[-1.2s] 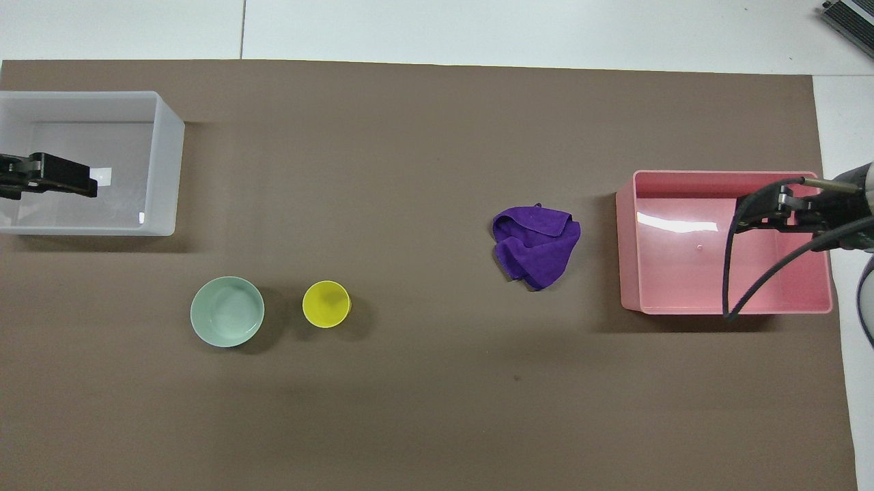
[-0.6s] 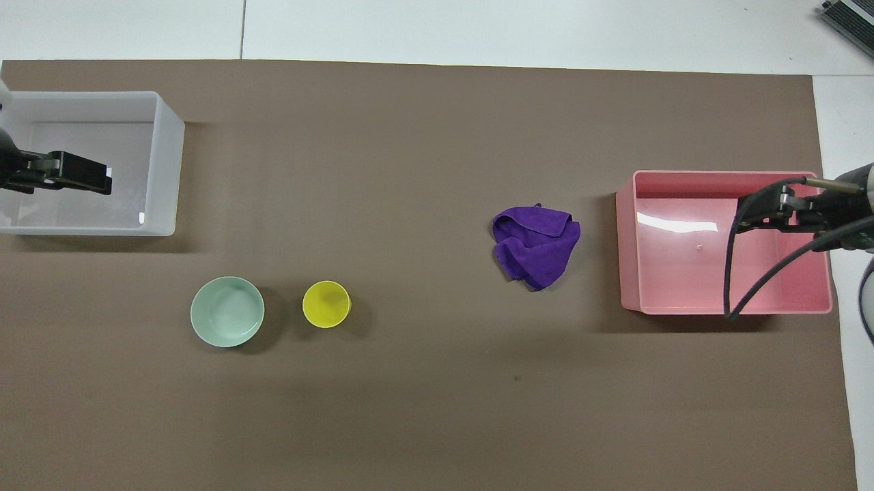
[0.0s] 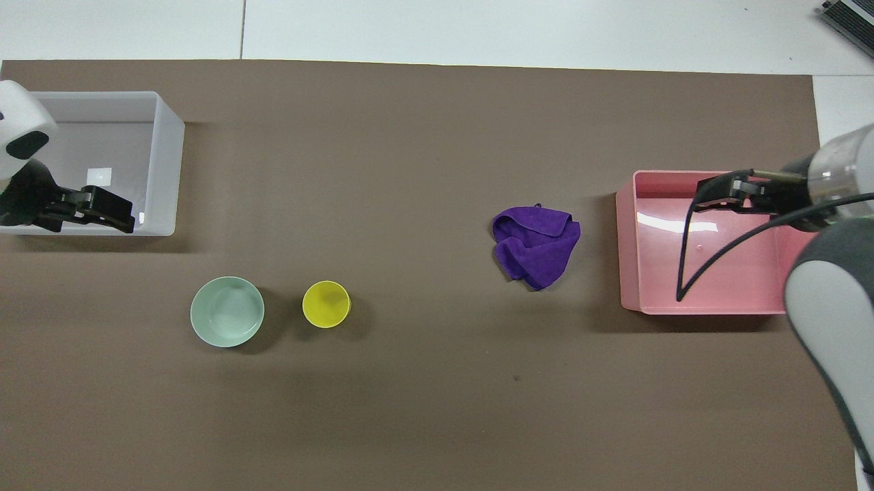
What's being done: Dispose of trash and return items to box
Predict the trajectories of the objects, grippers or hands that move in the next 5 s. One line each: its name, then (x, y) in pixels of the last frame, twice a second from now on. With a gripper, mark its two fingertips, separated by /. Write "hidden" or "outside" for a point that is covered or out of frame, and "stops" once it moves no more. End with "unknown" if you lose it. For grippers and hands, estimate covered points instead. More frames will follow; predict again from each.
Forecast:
pale green bowl: (227, 311) (227, 311) (227, 311) (227, 311) (206, 293) (121, 217) (66, 161) (93, 174) (102, 181) stops
purple cloth: (535, 244) (535, 244) (535, 244) (533, 244) (539, 241) (582, 230) (677, 234) (707, 247) (705, 259) (695, 266) (695, 266)
robot's left gripper: (127, 225)/(59, 224) (187, 293)/(130, 290) (222, 320)/(172, 316) (203, 311)/(193, 311) (151, 266)/(150, 266) (4, 183)/(3, 183) (43, 175)/(42, 175) (71, 185)/(63, 186) (74, 166)/(20, 175) (197, 220)/(138, 223) (294, 304)/(246, 302)
robot's right gripper: (765, 216)/(696, 204) (650, 207)/(594, 201) (590, 236)/(542, 232) (552, 241)/(525, 239) (552, 230)/(549, 230) (650, 222)/(646, 221) (727, 235)/(723, 234) (751, 257)/(748, 255) (788, 262)/(749, 240) (863, 249)/(796, 219) outside/(809, 205)

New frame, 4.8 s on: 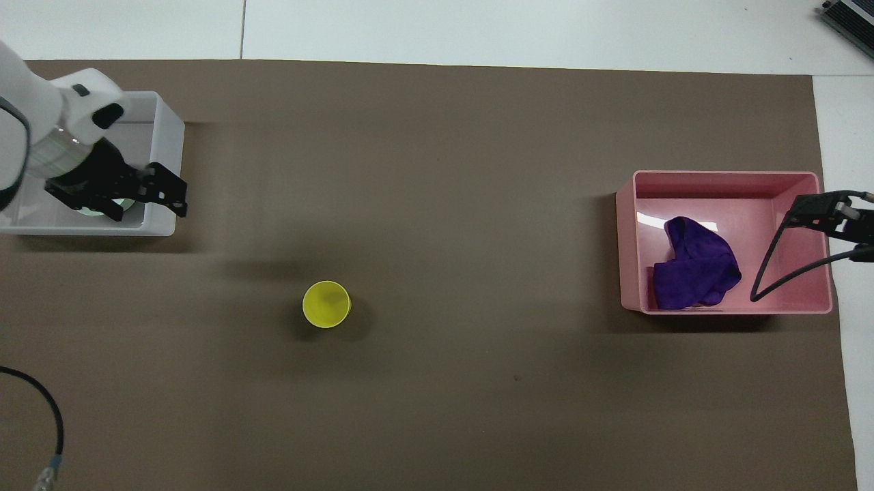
yellow cup: (326, 304) (326, 304) (326, 304) (255, 240) (105, 183) stops
robot's left gripper: (260, 274)/(207, 275) (319, 312)/(279, 309) (312, 303)/(310, 303) (241, 245)/(239, 245) (39, 176)/(37, 177) (88, 189)/(86, 190) (76, 188)/(74, 189) (88, 185)/(70, 193) (48, 154)/outside (74, 197)/outside (69, 226)/outside
robot's right gripper: outside/(818, 206) (837, 243)/(762, 219) (816, 246)/(741, 229) (817, 246)/(742, 231) (823, 247)/(748, 231) stops

